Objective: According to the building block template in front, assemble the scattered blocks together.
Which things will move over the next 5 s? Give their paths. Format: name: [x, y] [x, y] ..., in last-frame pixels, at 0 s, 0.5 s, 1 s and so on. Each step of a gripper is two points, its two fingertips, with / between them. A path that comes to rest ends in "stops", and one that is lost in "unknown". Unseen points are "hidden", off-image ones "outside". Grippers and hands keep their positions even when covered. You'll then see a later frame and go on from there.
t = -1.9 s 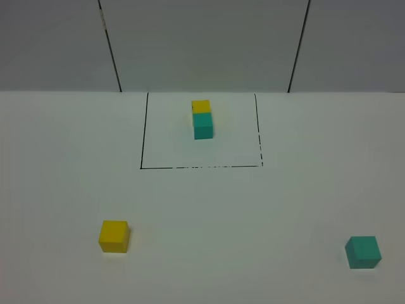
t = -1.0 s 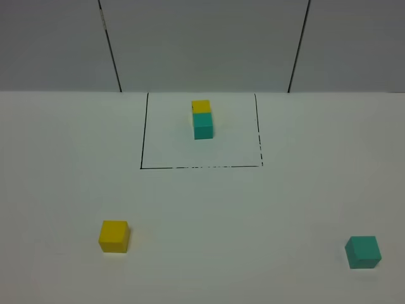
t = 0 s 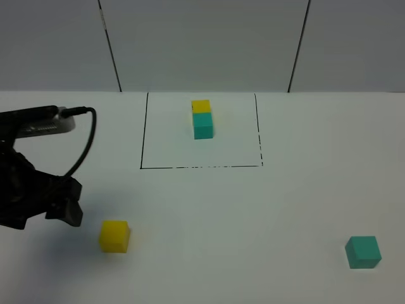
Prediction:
yellow cube: [115, 236] [115, 236] [115, 236] [115, 236] [115, 236] [115, 236] [115, 236] [115, 236] [111, 238] [99, 242] [89, 199]
left gripper: [19, 228]/[76, 225] [45, 232]/[99, 230] [72, 235]/[122, 235] [86, 238]/[134, 238] [92, 239]/[138, 240] [92, 240]/[138, 241] [93, 241]/[138, 242] [96, 242]/[135, 244] [96, 245]/[127, 248] [84, 246]/[112, 253] [82, 203]/[97, 214]

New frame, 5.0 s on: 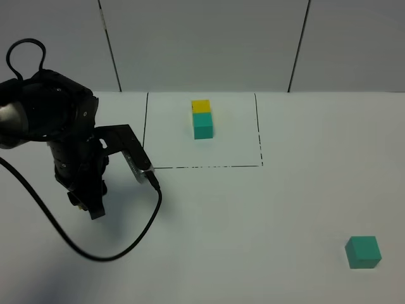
yellow cube: [89, 195] [131, 198] [150, 207] [166, 214] [179, 203] [199, 202] stops
left gripper: [82, 199]/[96, 211] [128, 199]/[125, 216] [149, 206]/[146, 224] [166, 214]/[163, 231] [179, 202]/[176, 219] [199, 201]/[197, 218] [199, 201]/[198, 217] [199, 200]/[198, 218] [199, 192]/[198, 227] [199, 171]/[188, 195] outside

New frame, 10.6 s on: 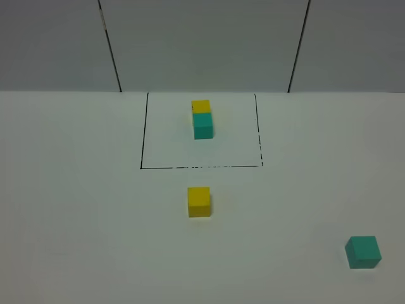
right gripper: outside outside outside outside outside outside [401, 243]/[404, 243] [366, 245]/[402, 244] [348, 252]/[396, 249] [331, 257]/[391, 254] [330, 259]/[389, 256]

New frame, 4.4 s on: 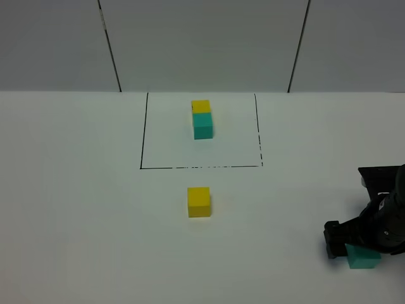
teal cube: [363, 252] [363, 252] [363, 252] [363, 252] [364, 252] [365, 252] [357, 237] [329, 207] [290, 197] [263, 200] [250, 201]
right gripper: [332, 257]/[392, 253] [330, 259]/[389, 256] [330, 260]/[389, 256] [334, 260]/[387, 256] [341, 262]/[385, 259] [347, 265]/[382, 262] [346, 251]/[371, 245] [327, 223]/[336, 208] [293, 214]/[291, 196] [266, 216]/[264, 199] [254, 216]/[252, 199]

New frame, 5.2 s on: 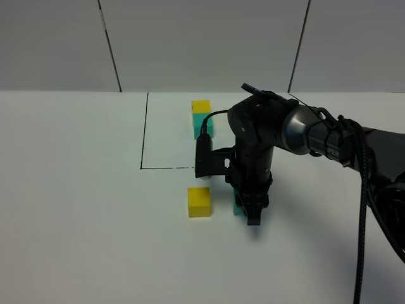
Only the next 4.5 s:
teal cube: [246, 201] [236, 200] [230, 202] [225, 203] [223, 204] [221, 205] stops
right gripper: [250, 217]/[247, 199] [239, 216]/[237, 200] [233, 218]/[231, 201] [228, 219]/[227, 202] [226, 220]/[225, 203] [225, 222]/[223, 205] [229, 208]/[230, 192] [242, 170]/[249, 158] [283, 125]/[298, 115] outside

